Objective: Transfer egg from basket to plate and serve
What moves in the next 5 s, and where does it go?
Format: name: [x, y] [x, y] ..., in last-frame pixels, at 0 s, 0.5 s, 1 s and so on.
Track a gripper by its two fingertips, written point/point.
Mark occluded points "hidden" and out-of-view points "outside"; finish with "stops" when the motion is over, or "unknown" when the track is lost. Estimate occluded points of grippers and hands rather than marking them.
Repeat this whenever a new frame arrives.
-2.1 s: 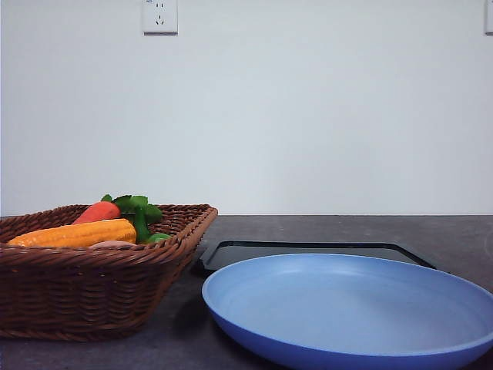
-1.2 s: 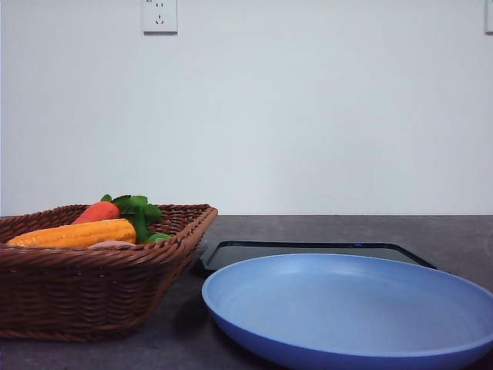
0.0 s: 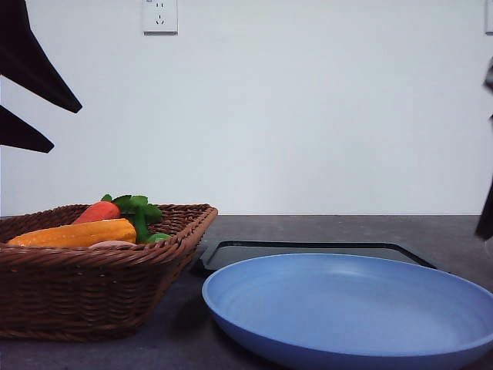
blue plate: [353, 311] [353, 311] [366, 290] [378, 253] [388, 213] [399, 172] [401, 164] [401, 165] [401, 193] [412, 213] [414, 227]
brown egg: [112, 265] [112, 265] [112, 265] [112, 265] [112, 265] [112, 265] [112, 264] [111, 220] [266, 52] [332, 135] [371, 200]
left gripper: [79, 109]/[51, 149] [80, 108]/[50, 150] [88, 107]/[53, 154] [94, 150]/[65, 182] [100, 211]/[81, 221] [105, 272]/[96, 260] [106, 281]/[100, 268] [112, 236]/[106, 224] [283, 42]/[253, 69] [354, 137]/[312, 147] [412, 213]/[352, 206]
right gripper: [479, 237]/[491, 258] [426, 294]/[447, 307] [455, 273]/[467, 286] outside outside outside outside outside outside outside outside

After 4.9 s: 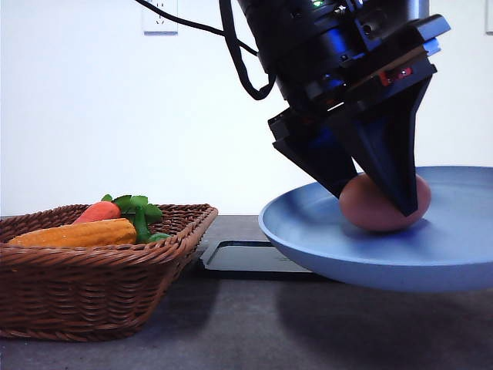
blue plate: [420, 228] [391, 237] [360, 255] [324, 247] [317, 248] stops
brown egg: [384, 201] [338, 217] [323, 245] [301, 242] [288, 242] stops
left gripper: [411, 213]/[359, 210] [414, 214]/[339, 199] outside outside outside outside outside outside [4, 100]/[0, 135] outside outside
right gripper: outside outside [452, 249]/[461, 259] [392, 244]/[400, 250] [371, 236]/[394, 249] [416, 160]/[427, 166] [430, 142]/[436, 148] [433, 144]/[437, 150] [436, 146]/[439, 152] stops

